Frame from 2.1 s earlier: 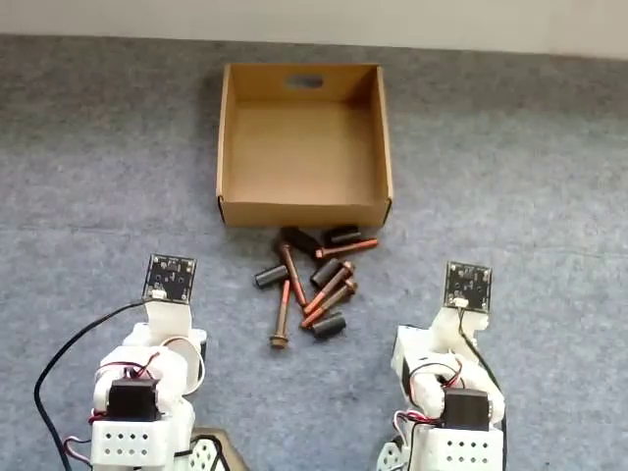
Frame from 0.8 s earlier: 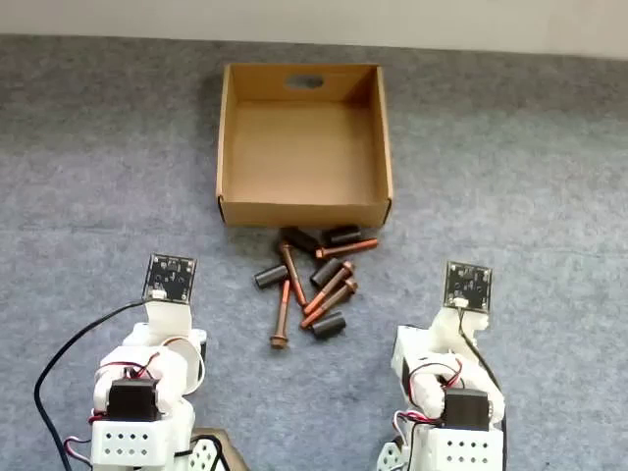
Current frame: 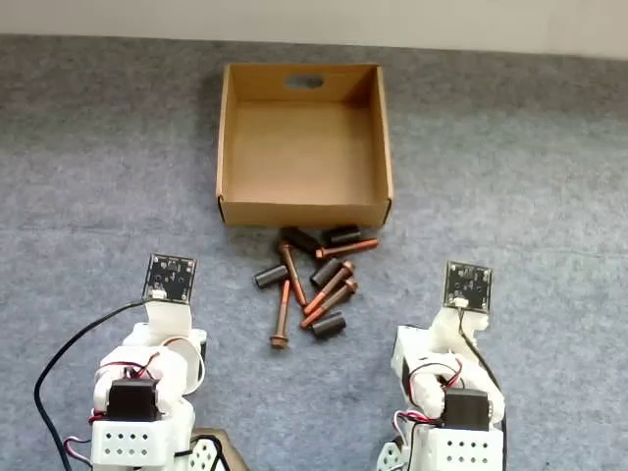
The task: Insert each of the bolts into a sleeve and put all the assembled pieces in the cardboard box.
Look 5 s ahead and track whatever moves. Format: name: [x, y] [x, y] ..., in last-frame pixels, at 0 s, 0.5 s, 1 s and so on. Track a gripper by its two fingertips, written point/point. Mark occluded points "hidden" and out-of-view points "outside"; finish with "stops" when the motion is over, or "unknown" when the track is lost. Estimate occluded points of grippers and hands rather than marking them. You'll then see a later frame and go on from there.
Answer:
right gripper: [421, 337]/[433, 339] [420, 337]/[432, 339] [391, 266]/[414, 264] [452, 225]/[522, 220] [446, 258]/[503, 249] [377, 314]/[415, 292] [326, 353]/[353, 321] [325, 355]/[350, 323] [327, 347]/[352, 317] [327, 346]/[351, 316] [325, 343]/[348, 312]

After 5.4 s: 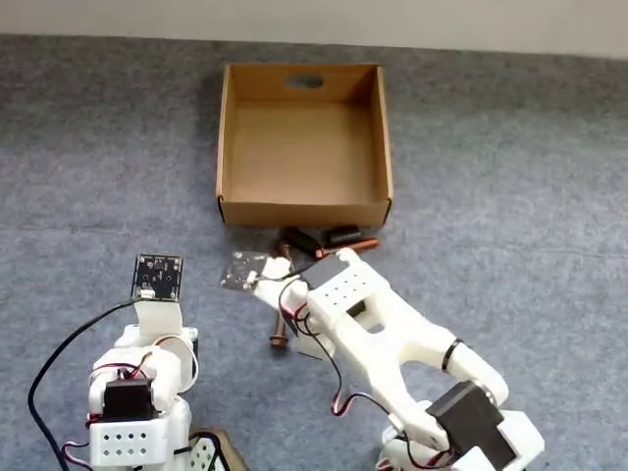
right gripper: [324, 340]/[345, 309] [324, 339]/[343, 308] [328, 348]/[347, 319] [314, 360]/[335, 331] [315, 350]/[336, 323] [315, 339]/[338, 316] [317, 334]/[339, 314] [320, 338]/[337, 320] [351, 326]/[370, 313] [392, 326]/[413, 318] [397, 333]/[419, 324]

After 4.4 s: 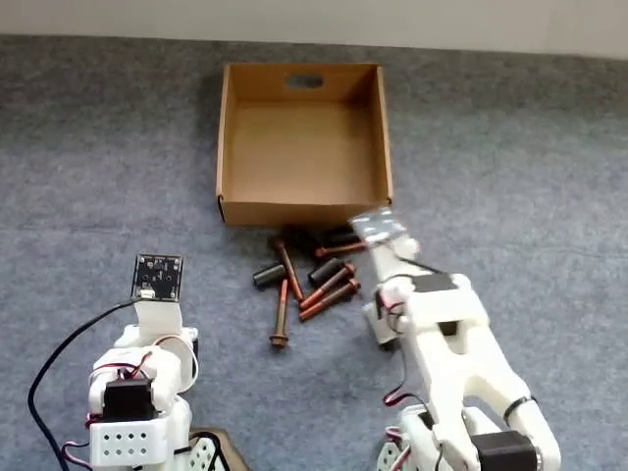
black cylindrical sleeve: hidden hidden hidden hidden [417, 268] [414, 286] [411, 300] [409, 309] [407, 317] [404, 323] [402, 325]
copper-colored bolt: [282, 316] [282, 316] [282, 316] [282, 316] [282, 316] [282, 316] [272, 317] [249, 319] [225, 321] [218, 331] [220, 340]
left gripper: [165, 339]/[176, 339] [165, 339]/[176, 339] [165, 339]/[176, 339] [130, 274]/[164, 272] [96, 209]/[152, 205] [186, 257]/[227, 265] [234, 291]/[263, 305] [220, 306]/[242, 316] [207, 320]/[220, 328] [202, 334]/[211, 342] [203, 343]/[213, 352]
right gripper: [391, 325]/[412, 316] [396, 333]/[418, 324] [399, 335]/[421, 326] [403, 299]/[425, 291] [406, 263]/[429, 257] [403, 282]/[426, 276] [401, 297]/[423, 291] [398, 305]/[421, 300] [396, 314]/[419, 309] [393, 319]/[416, 314] [391, 322]/[414, 317]

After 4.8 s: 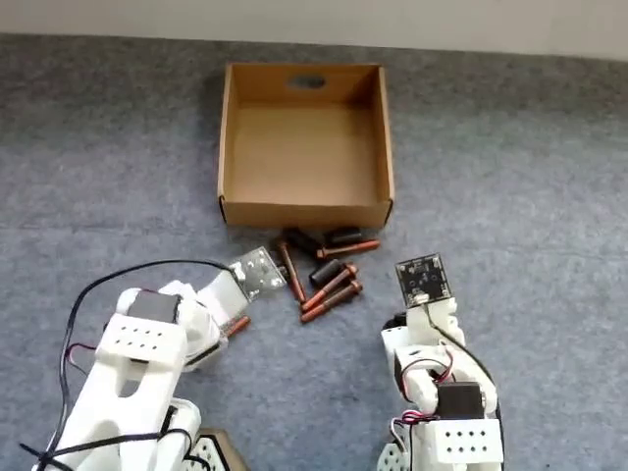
copper-colored bolt: [220, 339] [221, 340] [222, 340] [220, 337] [218, 335] hidden hidden [200, 279] [201, 276] [202, 269] [204, 263]
left gripper: [203, 342]/[211, 352] [202, 345]/[215, 352] [201, 347]/[219, 352] [199, 341]/[218, 346] [202, 339]/[212, 347] [185, 303]/[198, 318] [178, 287]/[200, 294] [175, 279]/[202, 278] [174, 275]/[200, 270] [172, 268]/[197, 260] [166, 259]/[191, 249]

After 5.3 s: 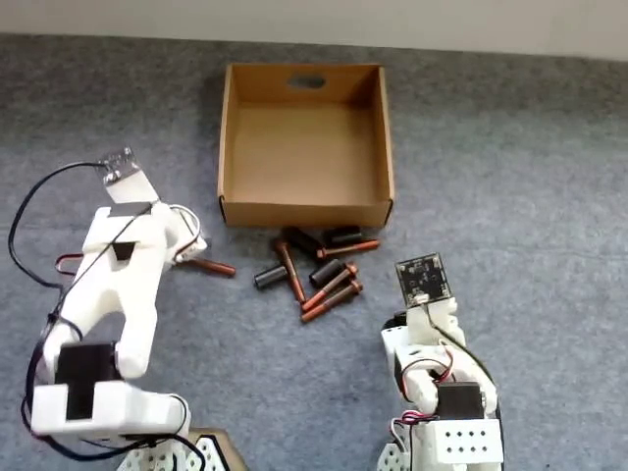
black cylindrical sleeve: [402, 325] [402, 325] [402, 325] [402, 325] [402, 325] [402, 325] [403, 297] [359, 243] [346, 234] [344, 238] [342, 239]
copper-colored bolt: [203, 264] [204, 259] [197, 281] [202, 299] [216, 307] [216, 305] hidden [241, 150] [268, 160] [301, 172] [321, 179]
left gripper: [160, 257]/[184, 245] [178, 255]/[194, 243] [184, 264]/[198, 261] [198, 276]/[210, 278] [215, 285]/[227, 288] [219, 285]/[231, 290] [203, 228]/[215, 231] [226, 159]/[245, 160] [259, 154]/[282, 155] [291, 166]/[317, 165] [311, 173]/[339, 173]
right gripper: [391, 322]/[414, 317] [391, 322]/[414, 317] [391, 322]/[414, 317] [391, 322]/[414, 317] [391, 322]/[414, 317] [391, 322]/[414, 317] [391, 292]/[415, 286] [343, 243]/[372, 227] [329, 235]/[359, 217] [327, 238]/[356, 221] [326, 239]/[355, 222]

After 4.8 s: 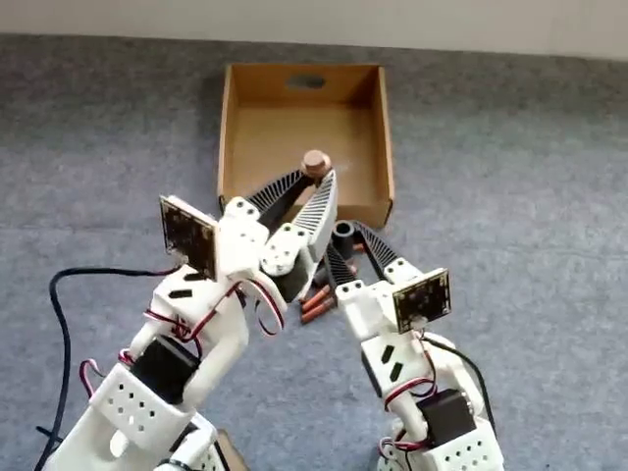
black cylindrical sleeve: [342, 239] [342, 239] [342, 239] hidden [342, 241] hidden [348, 238] [357, 236] [370, 195] [377, 150] hidden
copper-colored bolt: [315, 177] [333, 185] [351, 193] [353, 201] [347, 211] [347, 219] [349, 220] [358, 224] [370, 188] [377, 143] hidden
left gripper: [304, 171]/[333, 170] [324, 178]/[350, 180] [345, 185]/[368, 190] [345, 191]/[369, 198] [337, 200]/[362, 207] [333, 206]/[364, 215] [321, 207]/[350, 218] [263, 209]/[294, 217] [195, 237]/[225, 240] [166, 267]/[191, 269] [168, 268]/[193, 270]
right gripper: [326, 239]/[355, 222] [326, 239]/[356, 222] [327, 239]/[356, 223] [326, 239]/[356, 224] [326, 239]/[355, 225] [329, 237]/[358, 222] [332, 236]/[360, 220] [341, 229]/[372, 218] [354, 186]/[386, 180] [359, 148]/[389, 143] [357, 159]/[384, 154]

